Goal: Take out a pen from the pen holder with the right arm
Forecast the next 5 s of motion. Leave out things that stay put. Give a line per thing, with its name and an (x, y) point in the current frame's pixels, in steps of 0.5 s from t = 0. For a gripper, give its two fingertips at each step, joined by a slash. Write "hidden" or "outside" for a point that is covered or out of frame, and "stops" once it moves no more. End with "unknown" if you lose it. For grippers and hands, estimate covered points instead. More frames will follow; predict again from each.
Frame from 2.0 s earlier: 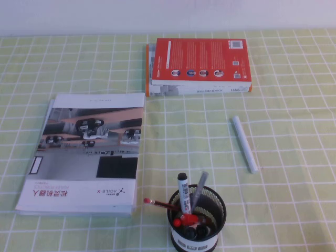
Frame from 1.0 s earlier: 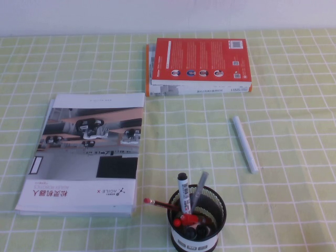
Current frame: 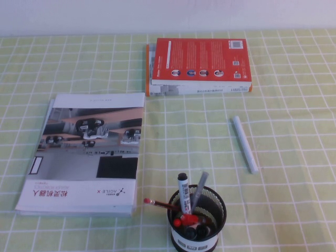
gray pen: (196, 198) (196, 198) (196, 198) (196, 198) (198, 203) (200, 212) stops
black robot gripper: outside outside (280, 155)/(281, 166) (226, 157)/(227, 169) (202, 159)/(207, 176) (198, 162)/(210, 186) (204, 164)/(216, 189) (211, 175)/(227, 201) (208, 181)/(223, 206) (208, 180)/(221, 204) (204, 178)/(215, 201)

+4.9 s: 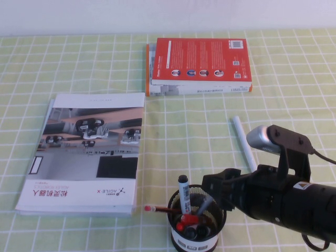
gray pen: (200, 213) (196, 211) (195, 211) (193, 208) (192, 205) (191, 201) (193, 193) (197, 178) (236, 137) (267, 142) (248, 139)
white marker with black cap: (186, 202) (186, 202) (185, 203) (184, 204) (183, 209) (183, 215) (183, 217) (184, 214) (191, 198) (193, 196) (193, 196)
black robot gripper: (204, 178)/(217, 203) (205, 180)/(210, 197) (205, 183)/(206, 194) (201, 181)/(202, 191) (200, 177)/(201, 187) (200, 171)/(202, 181) (203, 162)/(204, 171) (206, 146)/(207, 155) (239, 102)/(242, 111) (260, 109)/(267, 111) (240, 110)/(247, 108)

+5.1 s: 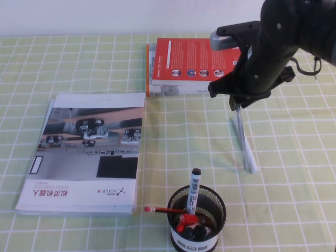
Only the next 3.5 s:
gray pen: (242, 138) (241, 151) (236, 147) (234, 147) stops
black robot gripper: (234, 109)/(242, 107) (229, 122)/(236, 121) (224, 116)/(237, 114) (252, 142)/(261, 146) (281, 168)/(286, 178) outside outside outside

